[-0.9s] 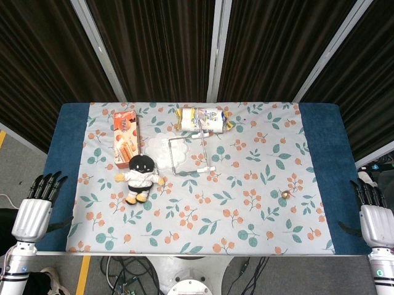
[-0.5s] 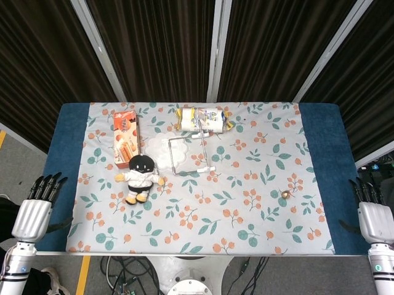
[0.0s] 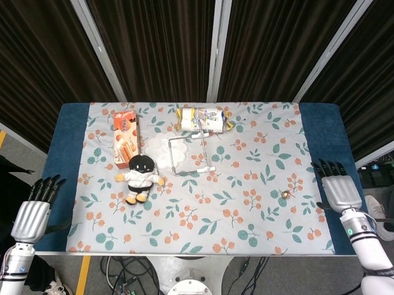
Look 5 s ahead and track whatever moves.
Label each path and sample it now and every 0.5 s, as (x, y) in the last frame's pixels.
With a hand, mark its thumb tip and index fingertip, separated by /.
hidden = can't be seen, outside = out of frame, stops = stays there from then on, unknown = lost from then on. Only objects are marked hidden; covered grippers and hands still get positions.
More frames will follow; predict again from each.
right robot hand: (316, 203)/(311, 163) (296, 199)/(285, 161) (288, 198)/(276, 163) (286, 197)/(278, 174) (286, 196)/(281, 182) (287, 194)/(284, 185) (286, 194)/(284, 187) (287, 194)/(285, 189) stops

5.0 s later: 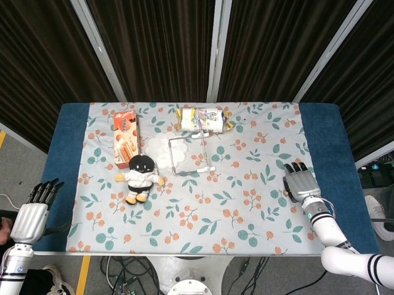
small golden bell: (287, 192) (283, 184) (292, 176) (291, 177) (287, 178) (282, 182) (285, 180) (285, 176) (277, 184) (280, 188) (282, 191)
right robot hand: (289, 192)/(288, 191) (284, 185)/(283, 182) (289, 174)/(288, 171) (290, 176)/(288, 173) (289, 178)/(288, 175) (286, 183)/(284, 180) (287, 180)/(286, 177) (287, 177)/(285, 174) (279, 185)/(278, 182) (282, 188)/(281, 185) (285, 191)/(283, 188)

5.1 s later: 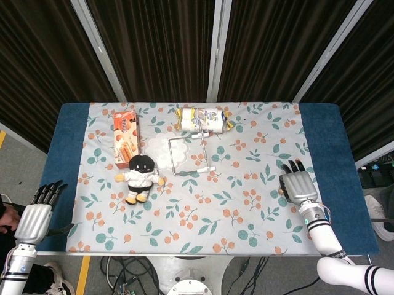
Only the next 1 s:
right robot hand: (285, 192)/(283, 189) (283, 194)/(281, 191) (283, 197)/(275, 176)

